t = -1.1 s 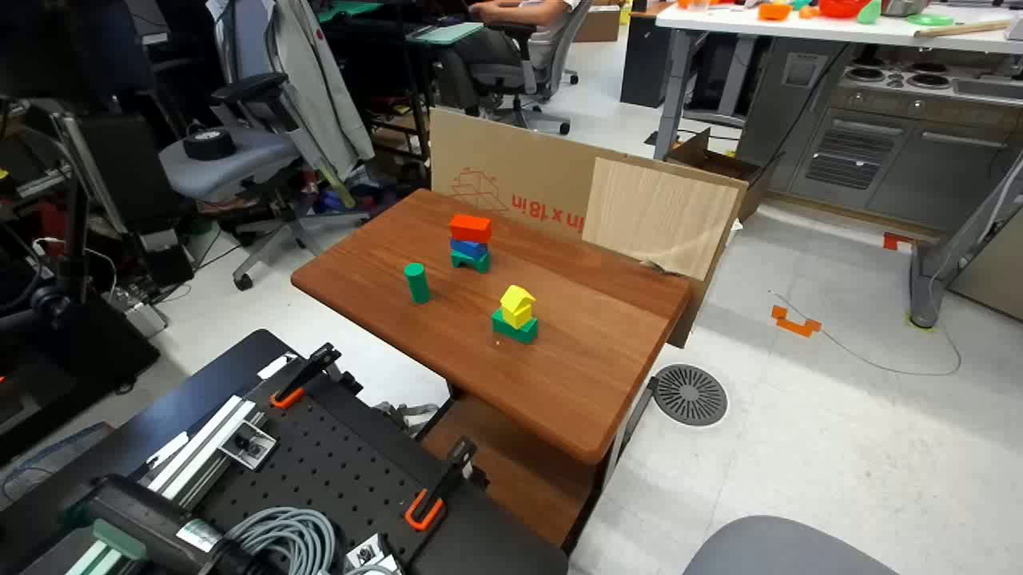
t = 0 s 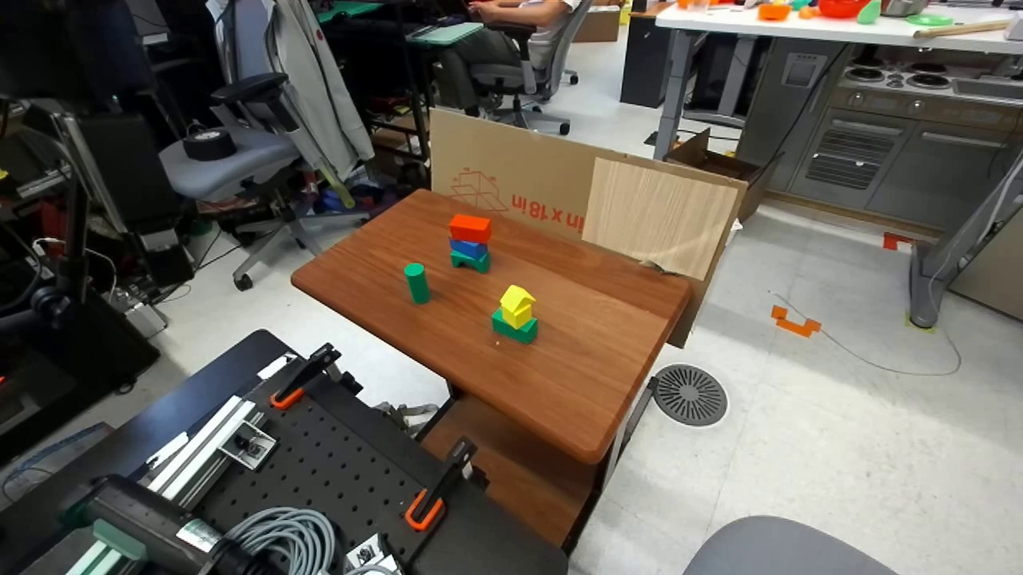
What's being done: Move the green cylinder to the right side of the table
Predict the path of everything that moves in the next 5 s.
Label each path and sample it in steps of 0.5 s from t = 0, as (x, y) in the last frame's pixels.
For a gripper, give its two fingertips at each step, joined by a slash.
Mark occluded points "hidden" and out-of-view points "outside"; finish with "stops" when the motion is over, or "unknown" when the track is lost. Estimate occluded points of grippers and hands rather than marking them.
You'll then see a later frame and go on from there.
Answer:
gripper: (178, 282)/(152, 254) (178, 282)/(152, 254) (178, 282)/(152, 254) (239, 295)/(211, 268) (334, 315)/(302, 287) (384, 318)/(353, 296) (404, 306)/(373, 287) (417, 298)/(386, 281) (426, 290)/(395, 272) (427, 291)/(407, 280) (425, 289)/(413, 283)

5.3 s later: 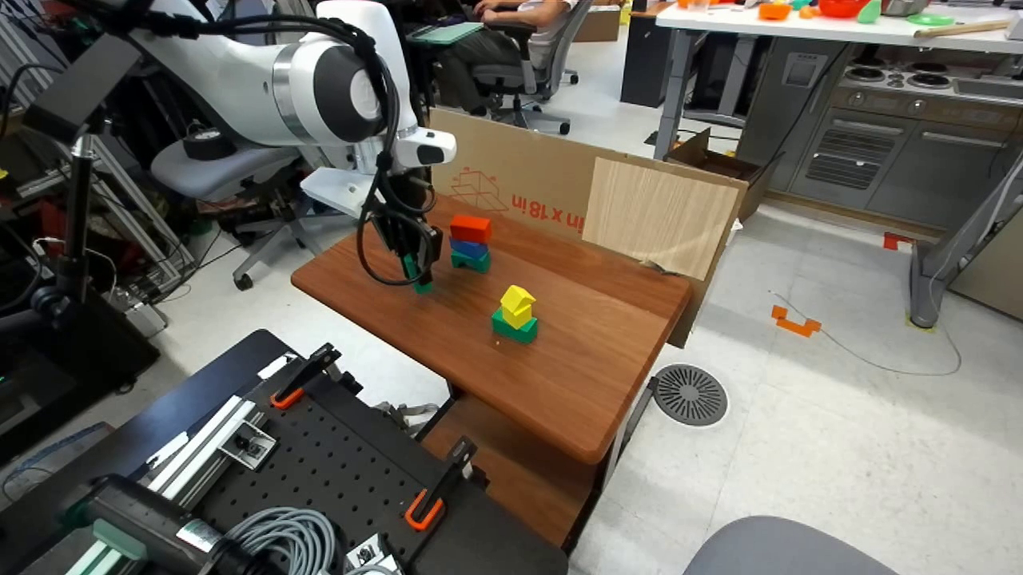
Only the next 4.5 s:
green cylinder: (417, 273) (453, 253) (486, 237) (501, 252) (516, 267) (521, 273) stops
gripper: (425, 281)/(413, 275) (450, 261)/(438, 253) (495, 246)/(484, 235) (518, 275)/(513, 262) (514, 287)/(514, 274) (519, 283)/(521, 270) (519, 288)/(522, 271) (506, 261)/(501, 226) (431, 247)/(409, 216) (357, 263)/(321, 240)

